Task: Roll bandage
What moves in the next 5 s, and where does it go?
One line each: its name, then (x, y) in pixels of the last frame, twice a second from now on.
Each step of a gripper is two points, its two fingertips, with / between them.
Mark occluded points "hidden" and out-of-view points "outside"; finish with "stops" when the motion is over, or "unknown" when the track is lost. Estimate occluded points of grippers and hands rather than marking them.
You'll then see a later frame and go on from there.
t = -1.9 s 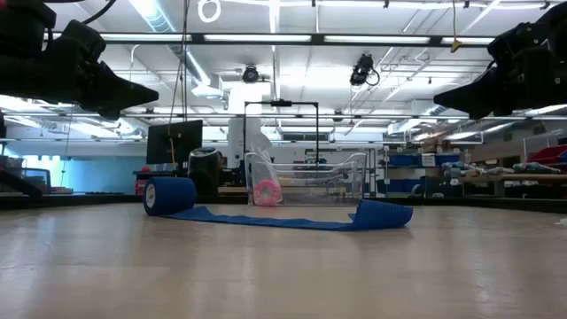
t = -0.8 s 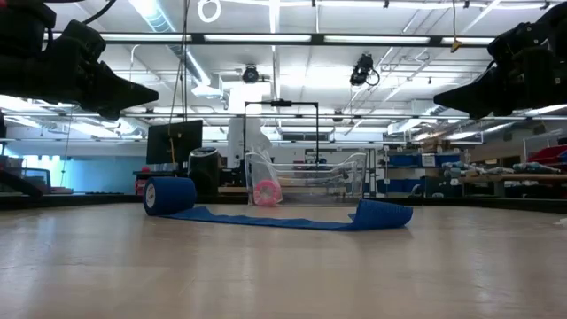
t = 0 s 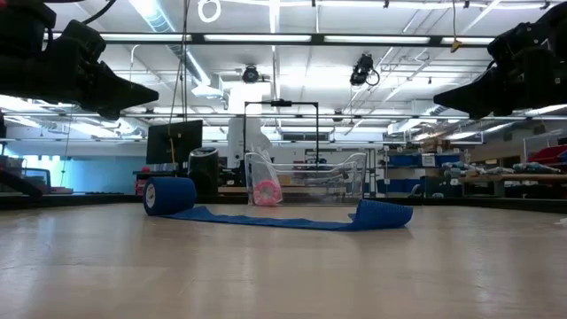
blue bandage: (275, 215) (275, 215) (275, 215) (275, 215) (275, 215) (275, 215) (275, 215) (286, 213) (317, 202) (339, 215) (341, 222)
robot's left gripper: (158, 98)/(157, 97) (158, 98)/(157, 97) (158, 98)/(157, 97) (159, 83)/(159, 82) (159, 73)/(159, 72) (158, 92)/(158, 91) (158, 101)/(158, 100) (157, 105)/(157, 104) (159, 97)/(159, 96) (160, 89)/(159, 88) (158, 84)/(156, 81)
robot's right gripper: (434, 101)/(434, 101) (436, 53)/(436, 53) (432, 65)/(432, 66) (409, 106)/(408, 111) (381, 164)/(381, 167) (367, 208)/(368, 209) (362, 214)/(362, 214) (367, 166)/(367, 166) (438, 121)/(438, 121) (527, 131)/(520, 137) outside/(542, 135)

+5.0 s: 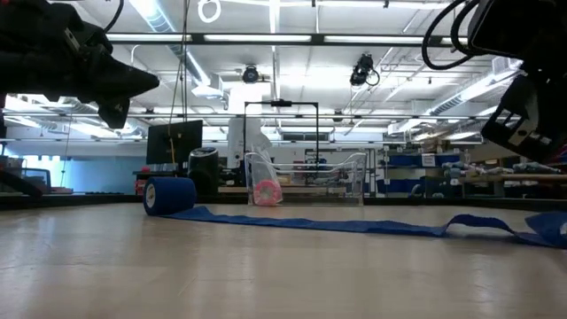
blue bandage: (341, 222) (341, 222) (341, 222) (341, 222) (341, 222) (342, 222) (347, 222) (354, 221) (351, 225) stops
robot's left gripper: (158, 84)/(156, 81) (155, 107)/(155, 106) (157, 124)/(157, 124) stops
robot's right gripper: outside/(542, 135) (524, 192)/(523, 193) (549, 207)/(548, 207) (527, 189)/(521, 195) (539, 193)/(529, 207) (540, 228)/(528, 240) (533, 209)/(532, 210) outside outside/(559, 212) outside outside

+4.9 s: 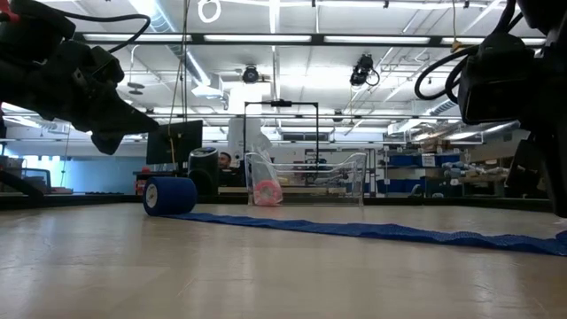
robot's left gripper: (156, 128)/(156, 128) (156, 128)/(156, 128) (150, 126)/(150, 125) (123, 146)/(122, 137) (141, 171)/(141, 169) (154, 198)/(154, 198) (149, 199)/(154, 190) (130, 203)/(135, 195) (147, 192)/(148, 190) (157, 193)/(160, 190) (158, 195)/(165, 187)
robot's right gripper: outside outside/(564, 221) (542, 200)/(532, 213) (534, 199)/(524, 212) (519, 199)/(508, 209) (513, 198)/(503, 208) (510, 198)/(499, 207) (509, 198)/(498, 207) (487, 195)/(477, 203) (478, 191)/(468, 198) (474, 187)/(465, 194)

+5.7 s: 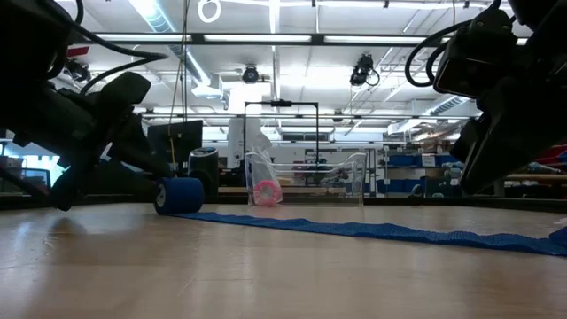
blue bandage: (355, 225) (356, 225) (353, 220) (337, 193) (320, 167) (305, 135) (290, 102) (280, 96) (275, 96) stops
robot's left gripper: (160, 192)/(173, 175) (167, 192)/(182, 176) (173, 199)/(183, 191) (215, 138)/(216, 137) (247, 42)/(248, 41) outside outside stops
robot's right gripper: (469, 184)/(461, 191) (460, 177)/(451, 184) (459, 167)/(449, 176) (444, 137)/(433, 148) (433, 95)/(420, 111) (430, 93)/(417, 109) (392, 88)/(384, 102) (332, 180)/(335, 187) (308, 203)/(313, 210) (303, 197)/(308, 204) (300, 194)/(306, 201)

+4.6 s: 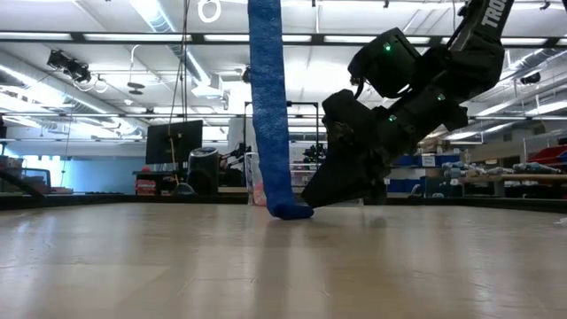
blue bandage: (270, 96) (274, 96) (274, 96) (274, 96) (270, 97) (254, 105) (258, 118) (254, 135) (254, 139) (253, 142) (250, 150)
robot's left gripper: outside outside outside outside outside outside (248, 10)/(249, 9) (242, 42)/(243, 42) (244, 42)/(245, 41) (245, 45)/(246, 44) (240, 60)/(240, 60)
robot's right gripper: (302, 197)/(308, 204) (302, 196)/(307, 204) (305, 200)/(310, 207) (304, 199)/(309, 207) (294, 209)/(299, 215) (289, 192)/(289, 193) (306, 194)/(306, 194) (325, 204)/(324, 205) (283, 156)/(283, 165) (278, 127)/(280, 136) (250, 153)/(253, 159)

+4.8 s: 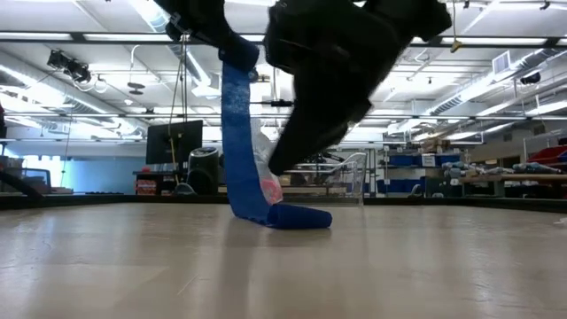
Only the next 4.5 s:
blue bandage: (252, 146) (247, 156) (245, 161) (245, 162) (251, 168) (275, 149) (281, 112) (265, 93) (242, 98) (219, 103)
robot's left gripper: (240, 53)/(241, 52) (237, 75)/(238, 74) (234, 83)/(235, 83) (234, 84)/(235, 83) (226, 92)/(227, 92) (210, 108)/(211, 108) (187, 141)/(188, 141) (169, 132)/(170, 132) (187, 72)/(188, 72) (199, 2)/(199, 1)
robot's right gripper: (272, 167)/(274, 171) (267, 188)/(270, 192) (273, 203)/(275, 206) (279, 220)/(280, 220) (289, 202)/(289, 202) (313, 107)/(313, 108) (327, 44)/(327, 44) (357, 30)/(357, 30) (333, 57)/(336, 59) (311, 64)/(312, 71)

